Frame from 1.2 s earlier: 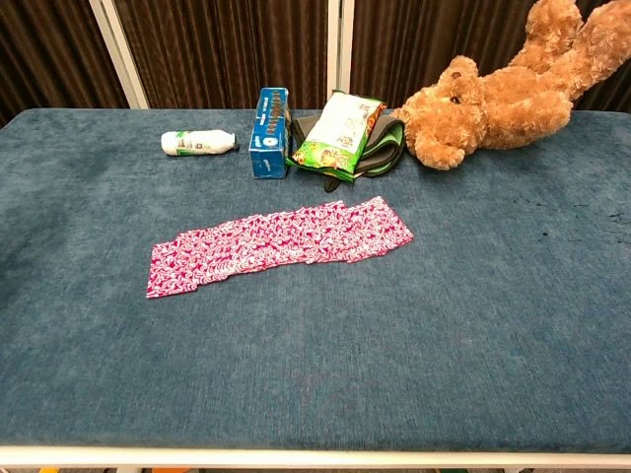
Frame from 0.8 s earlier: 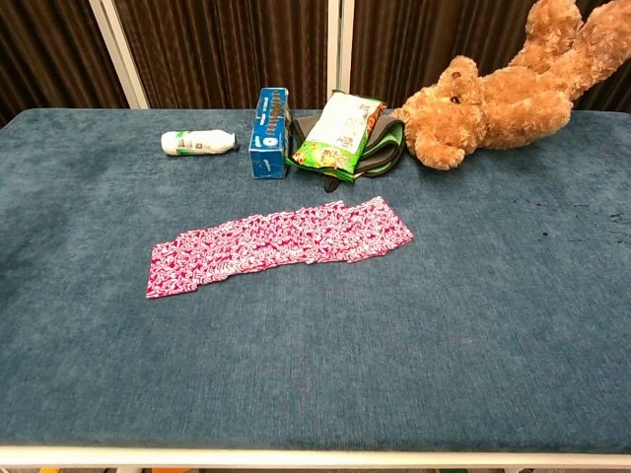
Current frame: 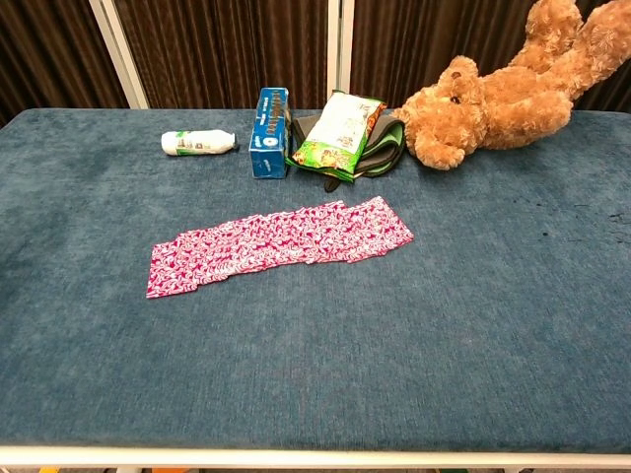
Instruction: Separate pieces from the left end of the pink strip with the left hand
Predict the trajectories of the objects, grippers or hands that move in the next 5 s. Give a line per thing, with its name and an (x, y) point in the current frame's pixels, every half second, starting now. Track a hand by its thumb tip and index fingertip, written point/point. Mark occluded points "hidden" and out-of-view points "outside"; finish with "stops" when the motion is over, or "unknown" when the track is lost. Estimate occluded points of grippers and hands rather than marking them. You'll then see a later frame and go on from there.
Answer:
pink patterned card: (174, 267) (174, 267) (174, 267) (174, 267) (174, 267) (163, 263) (134, 249) (112, 236) stops
pink patterned card: (193, 258) (193, 258) (193, 258) (193, 258) (193, 258) (193, 258) (193, 258) (193, 258) (192, 259) (190, 260) (147, 277)
left robot hand: outside outside (31, 276)/(99, 219) (117, 306)/(175, 263) (117, 301)/(171, 263) (114, 296)/(167, 262) (82, 270)/(131, 236) (73, 250)/(120, 214) (114, 271)/(163, 234) (140, 292)/(188, 256) (98, 311)/(151, 273)

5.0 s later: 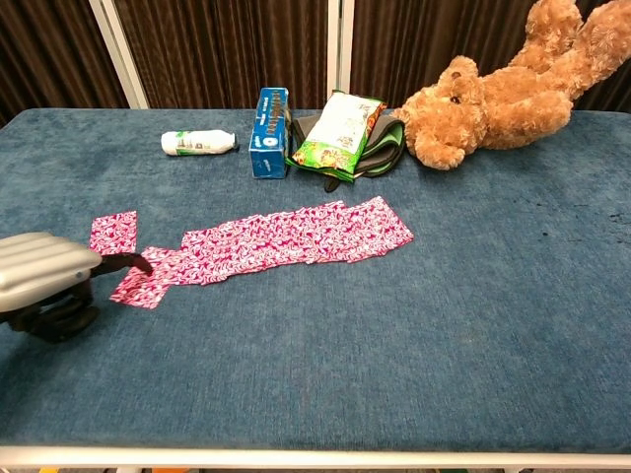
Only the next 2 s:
pink patterned card: (147, 277) (137, 281) (137, 281) (126, 288) (100, 305)
left robot hand: (98, 311)/(151, 273) (52, 310)/(110, 266) (64, 299)/(120, 257) (74, 315)/(129, 275) (36, 338)/(98, 294)

